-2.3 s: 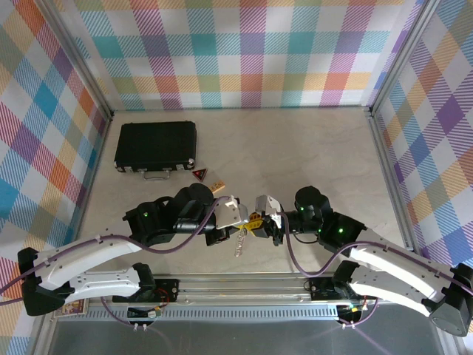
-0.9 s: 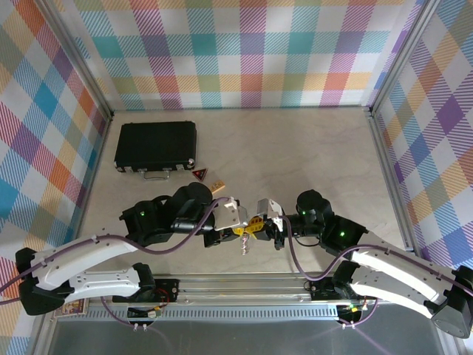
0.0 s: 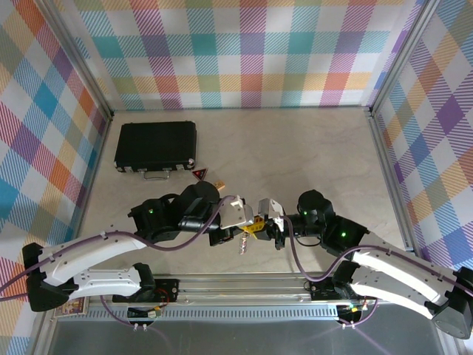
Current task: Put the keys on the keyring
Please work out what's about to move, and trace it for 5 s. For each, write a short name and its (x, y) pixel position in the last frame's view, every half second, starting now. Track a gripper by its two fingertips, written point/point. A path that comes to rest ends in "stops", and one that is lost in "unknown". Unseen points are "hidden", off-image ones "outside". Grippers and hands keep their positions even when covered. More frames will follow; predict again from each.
robot's right gripper: (247, 229)/(247, 229) (251, 228)/(251, 226) (252, 227)/(252, 227) (250, 227)/(250, 227) (251, 226)/(252, 222) (254, 228)/(254, 222) (254, 226)/(254, 226) (252, 228)/(252, 228) stops

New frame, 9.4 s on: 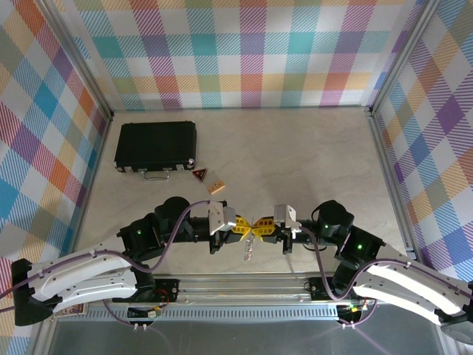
metal plate with keyrings: (250, 238) (247, 238) (246, 237) (247, 235) (247, 237) (245, 236) (245, 243) (240, 249) (239, 253) (239, 254) (238, 257)
small key: (252, 227) (249, 228) (248, 228) (249, 227) (250, 226) (251, 226) (251, 228) (250, 231) (250, 236) (251, 239) (252, 241)
robot's left gripper: (250, 226)/(250, 228) (247, 225)/(247, 228) (244, 226)/(244, 227) (246, 226)/(246, 227) (248, 224)/(248, 225) (246, 224)/(246, 225) (246, 226)/(247, 227) (248, 231)/(248, 232) (247, 233)/(247, 234) (250, 238)/(250, 238) (250, 240)/(250, 240)
robot's right gripper: (253, 229)/(253, 229) (248, 231)/(248, 231) (248, 230)/(248, 228) (249, 231)/(250, 228) (250, 234)/(251, 227) (252, 230)/(252, 230) (249, 231)/(249, 231) (247, 237)/(247, 237) (247, 240)/(247, 240) (249, 243)/(249, 243) (248, 244)/(248, 244)

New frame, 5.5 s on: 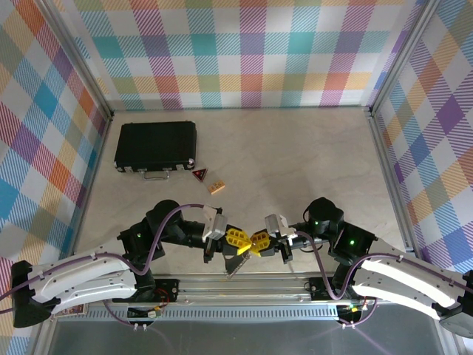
metal plate with keyrings: (236, 259) (244, 257) (246, 258) (245, 260) (249, 258) (254, 255) (246, 247) (241, 244) (240, 245) (239, 244) (244, 240)
robot's left gripper: (251, 244)/(251, 244) (252, 246)/(252, 247) (251, 246)/(250, 247) (252, 247)/(252, 248) (254, 238)/(254, 239) (256, 237)/(256, 238) (248, 230)/(249, 235) (234, 227)/(236, 238) (239, 229)/(241, 237) (240, 233)/(241, 234) (249, 231)/(249, 231)
robot's right gripper: (248, 247)/(248, 247) (249, 249)/(249, 248) (252, 251)/(252, 248) (252, 252)/(251, 248) (255, 249)/(254, 243) (257, 242)/(257, 237) (250, 237)/(250, 237) (246, 234)/(246, 234) stops

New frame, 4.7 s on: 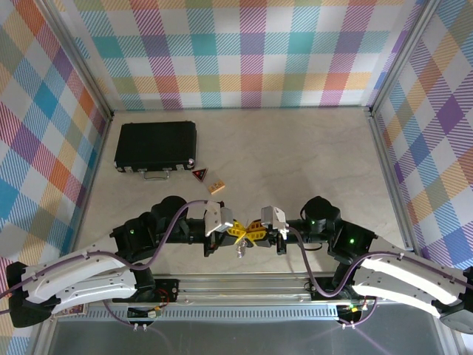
metal plate with keyrings: (242, 240) (247, 240) (245, 242) (247, 245) (248, 249) (248, 250) (242, 242) stops
robot's left gripper: (245, 232)/(245, 232) (248, 227)/(249, 228) (247, 226)/(247, 227) (250, 232)/(250, 233) (252, 237)/(252, 238) (251, 236)/(251, 237) (235, 228)/(236, 233) (240, 231)/(241, 237) (237, 228)/(239, 236) (237, 226)/(239, 235) (240, 229)/(241, 233)
robot's right gripper: (245, 235)/(246, 233) (250, 236)/(251, 229) (251, 238)/(251, 231) (252, 243)/(252, 237) (253, 245)/(253, 237) (252, 239)/(252, 239) (246, 233)/(246, 233) stops

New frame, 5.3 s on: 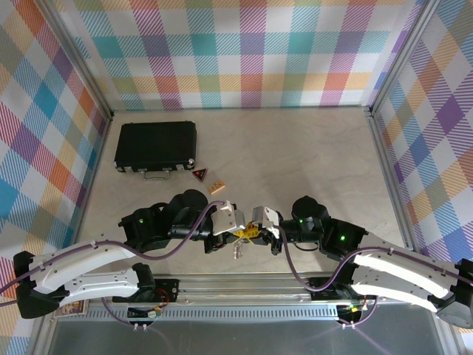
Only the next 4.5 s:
metal plate with keyrings: (239, 241) (239, 242) (240, 243) (239, 246) (242, 252) (245, 253) (249, 252) (247, 248) (241, 247) (242, 248)
robot's right gripper: (243, 234)/(243, 234) (243, 234)/(243, 234) (242, 237)/(243, 231) (243, 234)/(243, 234) (246, 239)/(246, 239) (251, 242)/(251, 242) (254, 247)/(253, 237) (252, 248)/(251, 236) (249, 249)/(248, 238) (248, 251)/(247, 237)

